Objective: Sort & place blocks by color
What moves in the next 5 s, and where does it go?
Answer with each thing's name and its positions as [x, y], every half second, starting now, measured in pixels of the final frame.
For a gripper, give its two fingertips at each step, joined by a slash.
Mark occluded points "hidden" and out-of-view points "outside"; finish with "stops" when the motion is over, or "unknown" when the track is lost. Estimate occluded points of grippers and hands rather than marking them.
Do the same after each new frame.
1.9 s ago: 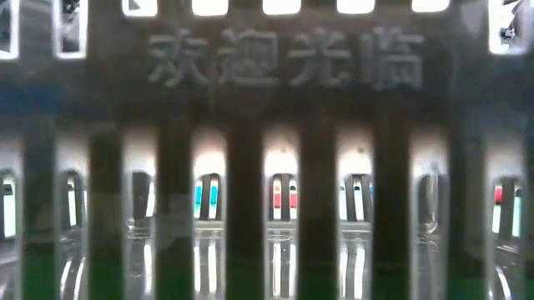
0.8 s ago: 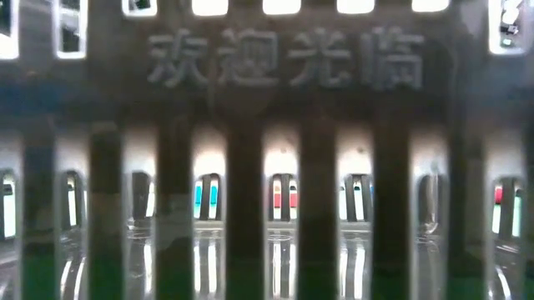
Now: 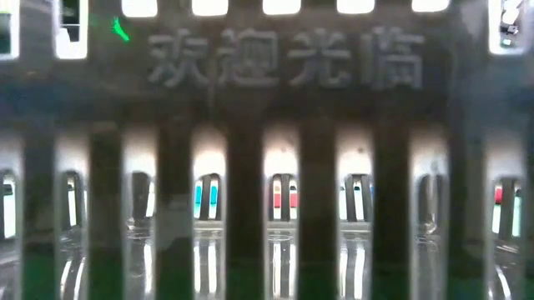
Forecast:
left gripper: outside outside outside outside outside outside outside [167, 179]/[224, 171] [188, 198]/[230, 187] [207, 204]/[233, 193] [210, 205]/[233, 193]

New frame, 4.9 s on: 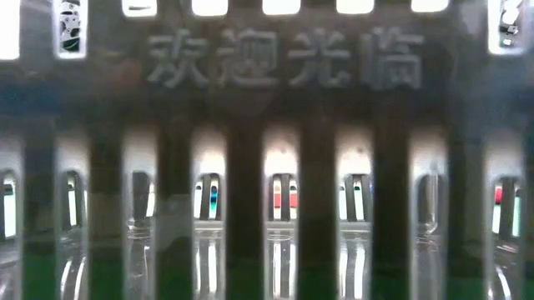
blue block: [212, 196] [212, 196] [207, 196] [203, 196] [202, 196] [202, 196] [202, 196] [201, 196] [199, 196] [196, 192] hidden
left gripper: [210, 205]/[234, 193] [207, 205]/[232, 193] [195, 202]/[229, 192] [183, 199]/[226, 190] [184, 199]/[223, 190] [188, 200]/[221, 191] [192, 202]/[219, 192] [191, 203]/[218, 193] [188, 191]/[217, 183] [185, 189]/[216, 183] [160, 148]/[203, 142]

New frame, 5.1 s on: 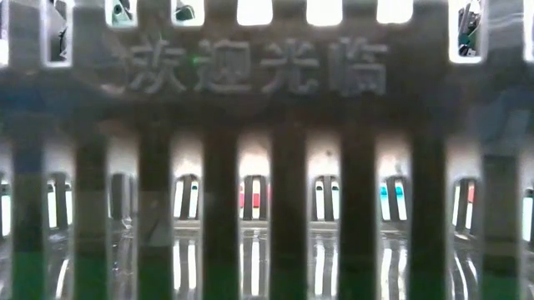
blue block: hidden hidden hidden hidden [154, 8] [155, 8] [153, 208] stops
left gripper: [154, 137]/[200, 132] [130, 100]/[182, 96] [107, 63]/[169, 58] outside [107, 18]/[204, 12] [105, 18]/[205, 12] [83, 42]/[242, 23] outside outside outside outside

